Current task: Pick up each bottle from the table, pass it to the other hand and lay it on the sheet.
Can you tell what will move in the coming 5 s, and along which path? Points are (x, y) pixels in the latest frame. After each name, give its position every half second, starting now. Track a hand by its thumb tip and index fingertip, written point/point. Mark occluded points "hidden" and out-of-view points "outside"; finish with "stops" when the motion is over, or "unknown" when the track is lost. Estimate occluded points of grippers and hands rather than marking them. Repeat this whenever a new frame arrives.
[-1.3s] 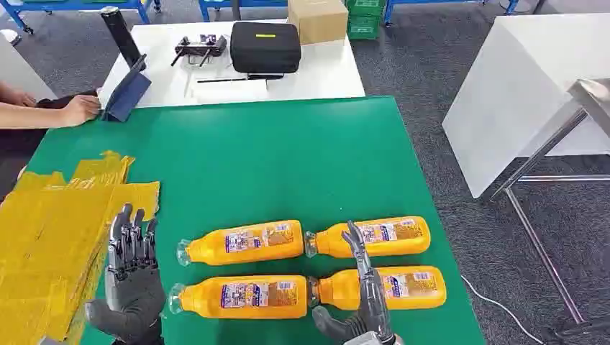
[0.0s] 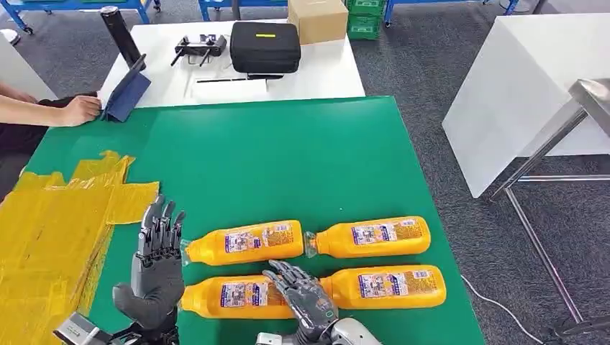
orange detergent bottle: (243, 297) (240, 293) (236, 288) (235, 280) (245, 259) (254, 238) (255, 230) (241, 242) (202, 272) (179, 299) (176, 303)
left robot hand: (118, 289)/(160, 195) (86, 284)/(109, 200) (54, 279)/(58, 204) (31, 274)/(18, 211) (40, 272)/(20, 225) (50, 270)/(22, 240) (84, 286)/(63, 244) (132, 317)/(132, 240) (147, 321)/(150, 246) (154, 316)/(156, 243) (159, 315)/(156, 255)
right robot hand: (281, 329)/(264, 273) (276, 320)/(260, 270) (271, 312)/(257, 266) (268, 303)/(256, 261) (271, 296)/(271, 248) (274, 288)/(285, 235) (274, 287)/(291, 230) (266, 298)/(282, 237) (244, 319)/(248, 255) (230, 335)/(222, 274) (229, 337)/(218, 276)

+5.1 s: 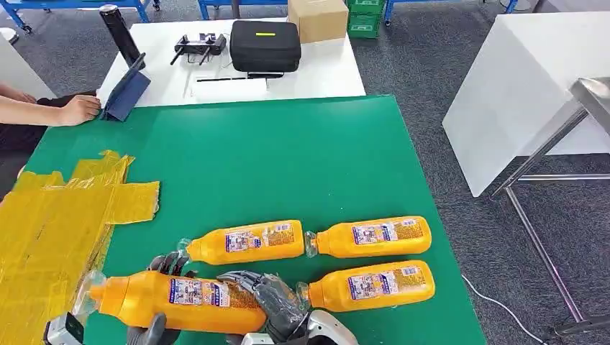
orange detergent bottle: (176, 303) (149, 285) (122, 266) (95, 248) (88, 246) (88, 231) (89, 235) (91, 233) (46, 195) (28, 153) (119, 97)
orange detergent bottle: (244, 243) (244, 243) (244, 243) (244, 243) (244, 243) (244, 243) (243, 243) (237, 240) (235, 226) (225, 218) (182, 235)
left robot hand: (160, 315)/(156, 258) (150, 295)/(145, 244) (139, 275)/(135, 230) (129, 255)/(124, 215) (125, 253)/(118, 214) (131, 228)/(118, 191) (143, 228)/(134, 190) (167, 235)/(155, 186) (123, 262)/(118, 204) (96, 287)/(93, 224) (134, 301)/(117, 250)
right robot hand: (229, 337)/(218, 276) (241, 303)/(236, 248) (254, 268)/(253, 220) (267, 233)/(271, 193) (265, 242)/(265, 198) (267, 256)/(263, 211) (266, 257)/(264, 214) (262, 255)/(261, 219) (263, 254)/(266, 212) (258, 257)/(265, 208) (230, 273)/(236, 218)
person's right hand: (95, 98)/(101, 106) (94, 97)/(100, 104) (93, 96)/(99, 103) (91, 94)/(98, 101) (83, 78)/(96, 88) (85, 71)/(102, 79) (81, 90)/(95, 99) (78, 194)/(76, 210) (41, 182)/(46, 192) (27, 160)/(41, 167) (106, 105)/(134, 117)
person's left hand: (32, 99)/(38, 105) (39, 99)/(46, 105) (46, 98)/(53, 105) (53, 98)/(61, 106) (85, 86)/(95, 94) (91, 81)/(100, 87) (87, 84)/(96, 90) (82, 103)/(90, 109) (80, 101)/(88, 107) stops

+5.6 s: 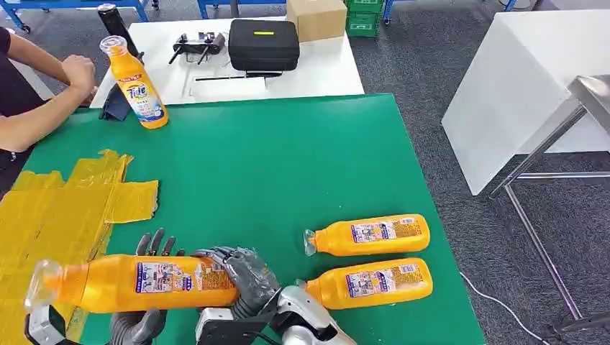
orange detergent bottle: (138, 284) (129, 304) (133, 305) (122, 274) (84, 288) (84, 275) (100, 272) (117, 276) (123, 279) (103, 278) (46, 274)
orange detergent bottle: (368, 284) (368, 284) (368, 284) (368, 284) (368, 284) (364, 282) (366, 283) (368, 284) (374, 284) (382, 284) (375, 280)
left robot hand: (155, 312)/(146, 234) (155, 323)/(145, 253) (164, 324)/(144, 273) (160, 274)/(133, 242) (110, 303)/(97, 262) (112, 285)/(93, 235) (130, 287)/(109, 233) (146, 302)/(120, 242) (152, 308)/(121, 245) stops
right robot hand: (202, 311)/(193, 254) (195, 329)/(185, 271) (198, 330)/(183, 271) (234, 326)/(237, 249) (298, 338)/(301, 265) (335, 338)/(335, 270) (354, 330)/(355, 261) (368, 324)/(368, 258) (383, 316)/(379, 262) (396, 308)/(388, 265) (389, 304)/(381, 261)
person's right hand: (76, 58)/(91, 63) (80, 68)/(100, 73) (88, 70)/(106, 71) (78, 60)/(97, 64) (10, 13)/(17, 21) (10, 18)/(19, 29) (10, 24)/(20, 36) (39, 122)/(46, 133) (73, 214)/(67, 231) (73, 250)/(56, 278) (21, 245)/(8, 276)
person's left hand: (81, 95)/(89, 103) (84, 86)/(95, 91) (90, 81)/(103, 78) (82, 84)/(93, 90) (82, 99)/(90, 106) (87, 104)/(94, 111) (89, 103)/(96, 110) (87, 101)/(93, 108) (84, 100)/(91, 107) (83, 101)/(91, 107) (82, 105)/(89, 111)

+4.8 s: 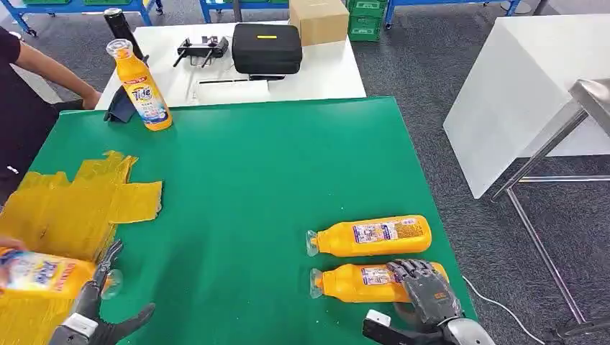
orange detergent bottle: (46, 274) hidden (88, 111) (97, 107) (106, 103) (115, 99) stops
orange detergent bottle: (382, 283) (365, 274) (289, 298) (272, 291) (255, 284) (238, 276) (238, 276) (205, 274) (148, 269) (92, 265) (36, 279)
black smartphone: hidden hidden hidden hidden hidden hidden hidden hidden hidden (43, 84) (89, 79)
left robot hand: (153, 306)/(120, 241) (153, 311)/(128, 240) (122, 322)/(96, 247) (169, 322)/(144, 240) (217, 322)/(191, 234) (264, 322)/(238, 228) (250, 313)/(235, 235) (219, 300)/(209, 236) (179, 285)/(168, 233) (138, 270)/(126, 230) (78, 286)/(73, 248)
right robot hand: (396, 307)/(387, 264) (379, 300)/(372, 257) (315, 327)/(310, 274) (298, 321)/(292, 267) (281, 315)/(275, 260) (264, 309)/(257, 254) (254, 312)/(260, 259) (260, 316)/(271, 257) (277, 319)/(287, 251) (293, 322)/(304, 245) (342, 307)/(348, 235)
person's right hand: (21, 245)/(8, 276) outside (95, 135)/(114, 145) outside outside outside outside outside outside (17, 79)/(22, 84) (68, 77)/(76, 70)

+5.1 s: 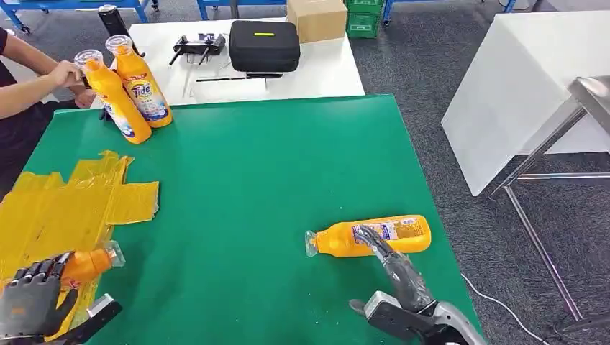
orange detergent bottle: (33, 282) (78, 282) (93, 278) (97, 293) (102, 306) (92, 277) (54, 213) (17, 149) (24, 122) (60, 120) (90, 118)
orange detergent bottle: (371, 236) (371, 236) (371, 236) (368, 231) (371, 226) (368, 226) (339, 232) (311, 238) (282, 253) (252, 274) (229, 292)
black flask: (121, 37) (140, 31) (140, 31) (142, 35) (146, 38) (147, 38) (146, 35) stops
left robot hand: (74, 291)/(72, 253) (114, 291)/(111, 250) (122, 291)/(124, 238) (138, 273)/(119, 219) (134, 257)/(113, 203) (109, 255)/(109, 197) (127, 287)/(117, 218) (145, 319)/(125, 239) (178, 329)/(154, 248) (219, 325)/(198, 250) (253, 322)/(234, 252)
right robot hand: (351, 303)/(356, 233) (383, 250)/(390, 200) (381, 250)/(388, 198) (381, 245)/(381, 201) (384, 242)/(383, 208) (382, 246)/(383, 212) (347, 261)/(356, 219) (311, 275)/(330, 226) (285, 293)/(302, 240) (266, 313)/(273, 259) (250, 329)/(250, 274)
person's right hand: (76, 76)/(84, 70) (88, 81)/(93, 72) (63, 142)/(72, 151) (60, 225)/(48, 244) (63, 276)/(48, 309) (52, 270)/(41, 309) (34, 216)/(25, 232) (17, 161)/(10, 155) (28, 139)/(28, 132) (59, 138)/(69, 144) (87, 138)/(103, 155)
person's left hand: (76, 100)/(86, 108) (78, 101)/(86, 108) (78, 101)/(86, 108) (80, 104)/(88, 110) (82, 105)/(91, 111) (84, 104)/(92, 110) (82, 103)/(90, 109) (80, 101)/(88, 107) (82, 99)/(91, 106) (86, 96)/(95, 104) (90, 94)/(99, 103)

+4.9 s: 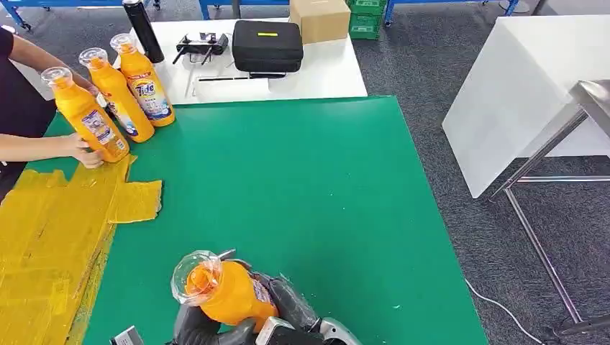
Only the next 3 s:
orange detergent bottle: (229, 292) (229, 294) (233, 294) (105, 249) (80, 260) (82, 250) (85, 240)
left robot hand: (253, 322)/(234, 251) (254, 322)/(238, 255) (259, 321)/(244, 256) (143, 257)/(127, 210) (124, 262)/(113, 221) (129, 270)/(119, 216) (133, 278)/(125, 210)
right robot hand: (250, 329)/(250, 274) (250, 330)/(252, 276) (252, 330)/(254, 275) (283, 319)/(295, 237) (321, 301)/(302, 234) (328, 302)/(314, 230) (334, 304)/(327, 226)
person's right hand: (84, 137)/(101, 154) (97, 141)/(112, 157) (95, 134)/(121, 152) (95, 135)/(116, 152) (95, 135)/(117, 152) (83, 166)/(90, 182) (71, 196)/(62, 212)

